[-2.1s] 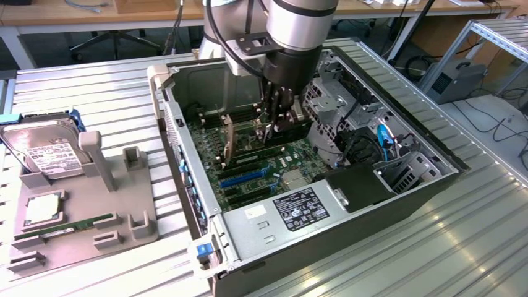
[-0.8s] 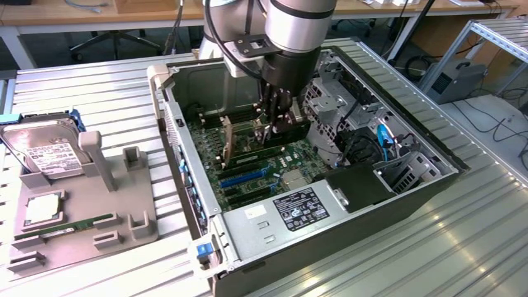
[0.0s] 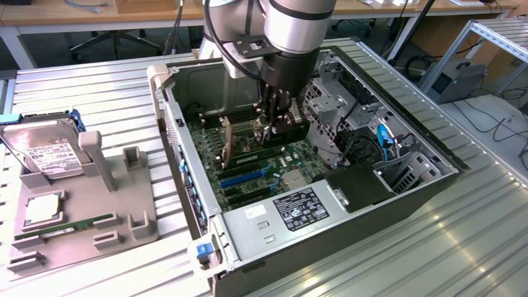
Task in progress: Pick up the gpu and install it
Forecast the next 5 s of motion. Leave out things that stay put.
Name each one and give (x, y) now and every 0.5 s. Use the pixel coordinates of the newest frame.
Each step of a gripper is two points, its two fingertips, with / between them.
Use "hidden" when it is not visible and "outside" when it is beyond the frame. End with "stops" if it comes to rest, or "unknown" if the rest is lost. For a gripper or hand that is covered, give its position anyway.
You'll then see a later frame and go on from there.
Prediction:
gripper: (310, 130)/(314, 136) (310, 130)/(313, 137) (309, 131)/(312, 137) (308, 131)/(311, 138) (307, 132)/(310, 138) (305, 132)/(309, 139) (305, 134)/(308, 140) stops

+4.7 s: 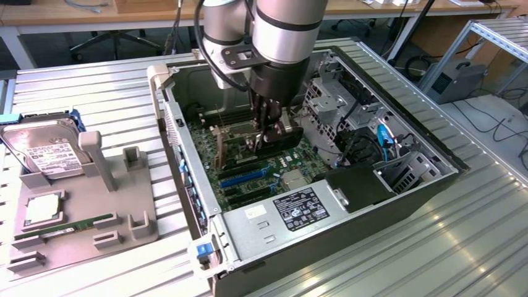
black graphics card: (260, 146) (260, 146) (260, 146) (259, 147) (258, 148) (256, 149) (255, 150) (254, 151) (252, 153) (251, 156) (250, 158)
gripper: (302, 136)/(306, 143) (302, 137)/(305, 144) (302, 137)/(305, 144) (301, 137)/(304, 144) (299, 138)/(302, 145) (297, 138)/(300, 145) (296, 139)/(299, 146) (295, 141)/(299, 148) (294, 144)/(297, 151) (293, 147)/(296, 153) (291, 148)/(294, 155)

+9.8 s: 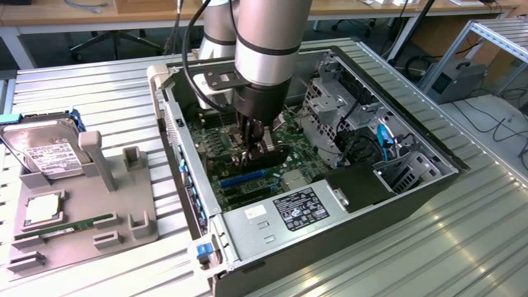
black graphics card: (248, 163) (246, 164) (245, 166) (243, 168) stops
gripper: (289, 152)/(291, 159) (287, 152)/(290, 159) (285, 158)/(287, 165) (282, 160)/(285, 167) stops

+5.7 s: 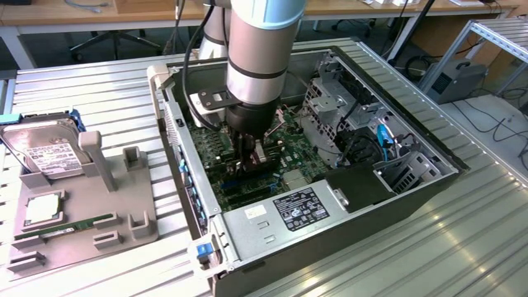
gripper: (280, 158)/(285, 170) (280, 157)/(285, 169) (281, 150)/(286, 162) (281, 146)/(286, 158) (283, 148)/(286, 155) (288, 150)/(288, 151) (292, 150)/(292, 150) stops

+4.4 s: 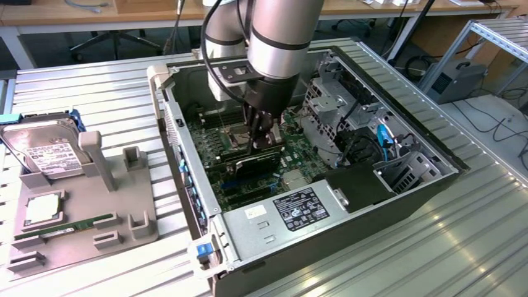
gripper: (295, 149)/(295, 150) (293, 150)/(293, 150) (289, 151)/(289, 151) (284, 152)/(284, 152) (282, 154)/(282, 154) (278, 156)/(278, 157) (277, 158)/(277, 158) (276, 159)/(276, 160) (276, 159)/(276, 160) (277, 157)/(277, 157) (278, 155)/(278, 155)

